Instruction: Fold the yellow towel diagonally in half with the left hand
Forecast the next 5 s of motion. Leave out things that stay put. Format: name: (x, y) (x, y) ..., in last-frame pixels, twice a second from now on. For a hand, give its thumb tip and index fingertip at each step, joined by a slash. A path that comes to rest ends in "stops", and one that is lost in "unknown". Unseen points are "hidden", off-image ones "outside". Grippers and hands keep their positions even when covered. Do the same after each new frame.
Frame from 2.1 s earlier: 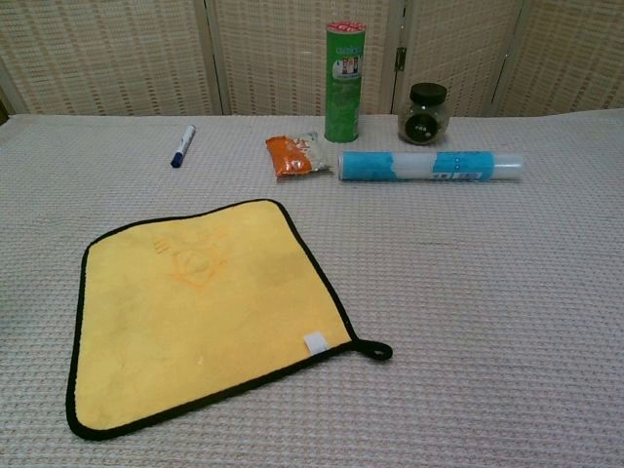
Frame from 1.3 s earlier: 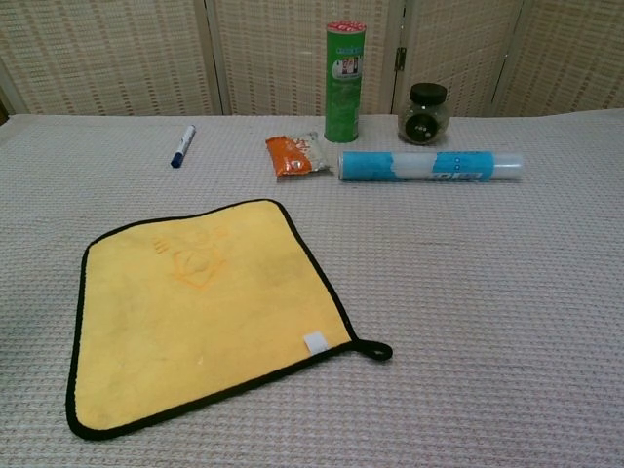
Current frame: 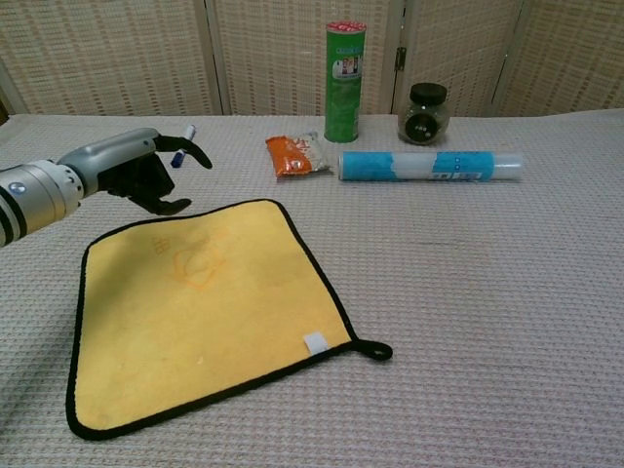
yellow towel with dark backing: (200, 314) (200, 314) (200, 314) (200, 314) (200, 314) (200, 313) (199, 312) (198, 314) (196, 319) (191, 329) (186, 334)
left robot hand: (190, 202)/(211, 167) (225, 214)/(243, 179) (245, 216)/(263, 187) (253, 213)/(271, 190) (258, 219)/(276, 199) (260, 215)/(274, 200) (256, 204)/(265, 193) (248, 210)/(258, 200) (236, 232)/(247, 222) (210, 276)/(224, 265) (196, 310)/(213, 298)

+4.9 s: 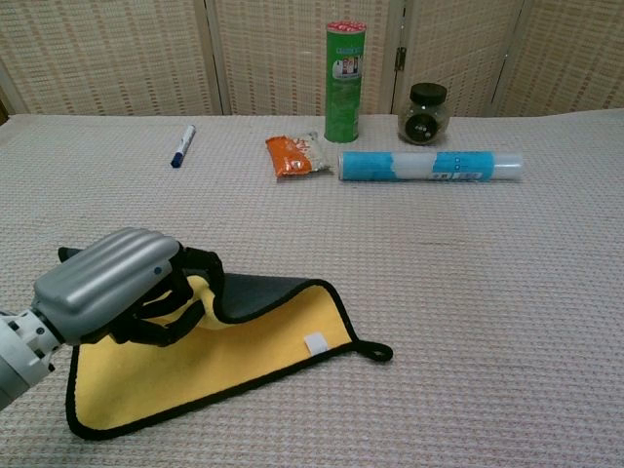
yellow towel with dark backing: (187, 333) (181, 337) (175, 339) (173, 343) (173, 350) (173, 353) (173, 353) (173, 353) (173, 352) (171, 351) (166, 349)
left robot hand: (201, 305)/(217, 293) (176, 330)/(194, 317) (148, 356)/(167, 341) (134, 380)/(158, 362) (113, 370)/(153, 340) (69, 358)/(109, 338) (49, 406)/(105, 370) (38, 403)/(97, 362) (37, 412)/(95, 374) (29, 395)/(82, 361) (23, 375)/(75, 340)

